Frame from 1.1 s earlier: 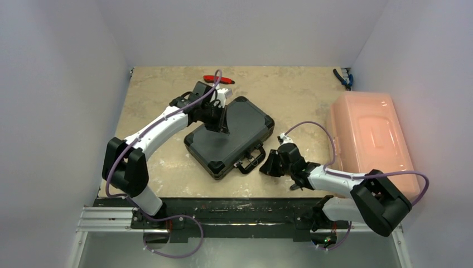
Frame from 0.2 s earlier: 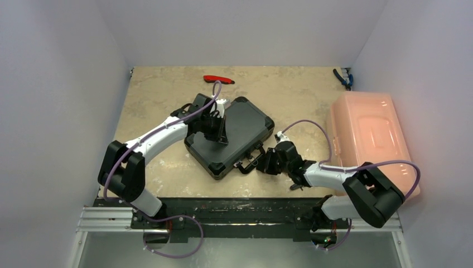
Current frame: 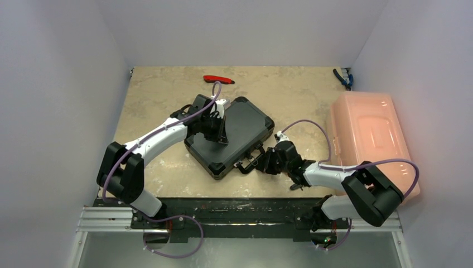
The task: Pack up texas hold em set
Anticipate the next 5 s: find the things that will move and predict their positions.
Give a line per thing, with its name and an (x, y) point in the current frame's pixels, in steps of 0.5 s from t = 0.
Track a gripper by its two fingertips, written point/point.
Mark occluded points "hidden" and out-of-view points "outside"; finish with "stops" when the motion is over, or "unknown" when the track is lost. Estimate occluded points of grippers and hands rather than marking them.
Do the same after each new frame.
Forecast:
robot's right gripper: (257, 168)/(257, 168) (258, 168)/(259, 168) (259, 167)/(259, 167) (258, 166)/(258, 166) (257, 164)/(257, 164) (255, 159)/(255, 159) (253, 157)/(253, 157) stops

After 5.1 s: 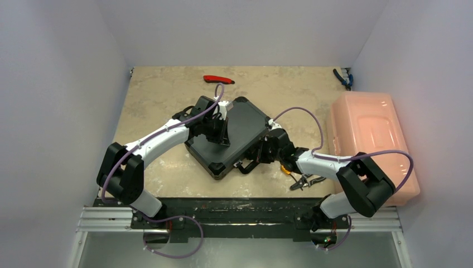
robot's left gripper: (230, 144)/(230, 144) (230, 144)/(230, 144) (230, 144)/(230, 144) (230, 144)/(230, 144) (227, 147)/(227, 147) (223, 146)/(224, 146) (215, 140)/(224, 142) (200, 134)/(215, 139) (174, 122)/(197, 128) (157, 114)/(183, 119) (156, 115)/(182, 119)
robot's right gripper: (251, 157)/(251, 157) (252, 159)/(252, 159) (251, 159)/(251, 159) (251, 159)/(251, 159) (252, 158)/(252, 158) (255, 156)/(255, 156) (256, 153)/(260, 153) (254, 144)/(270, 144) (260, 130)/(279, 130) (275, 119)/(295, 120) (275, 121)/(295, 123)

